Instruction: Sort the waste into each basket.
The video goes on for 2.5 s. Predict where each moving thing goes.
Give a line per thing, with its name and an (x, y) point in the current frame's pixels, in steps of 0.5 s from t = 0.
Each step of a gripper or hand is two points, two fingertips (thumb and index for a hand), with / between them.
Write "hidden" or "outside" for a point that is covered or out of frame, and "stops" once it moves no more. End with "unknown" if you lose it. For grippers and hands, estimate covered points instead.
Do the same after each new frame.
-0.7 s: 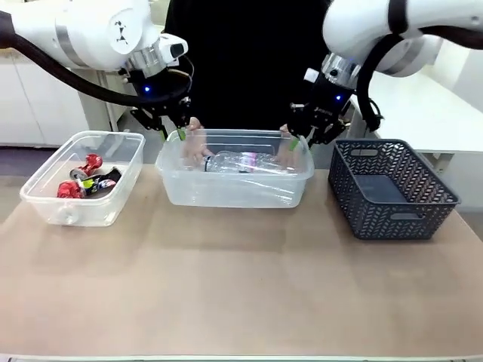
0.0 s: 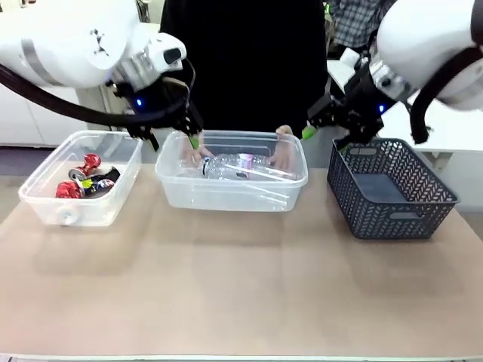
clear plastic bin with bottles: (232, 171) (231, 171) (233, 170) (233, 168) (203, 175) (173, 183)
clear plastic bottle with pink label: (237, 167) (237, 167) (238, 165) (238, 165) (218, 177) (198, 189)
hand on the left: (193, 130)/(212, 156) (193, 130)/(212, 157) (194, 128)/(213, 156) (195, 125)/(215, 151) (194, 127)/(212, 142) (193, 128)/(209, 134)
hand on the right: (278, 132)/(269, 161) (278, 132)/(269, 161) (279, 131)/(270, 159) (276, 134)/(267, 162) (243, 161)/(237, 186) (210, 187)/(207, 210)
robot's left gripper: (195, 147)/(159, 149) (197, 145)/(161, 148) (189, 128)/(153, 137) (94, 58)/(90, 100) (84, 45)/(85, 90) (82, 47)/(83, 91)
robot's right gripper: (335, 150)/(304, 137) (335, 151)/(304, 138) (339, 150)/(310, 133) (429, 119)/(438, 66) (418, 122)/(424, 69) (423, 121)/(430, 68)

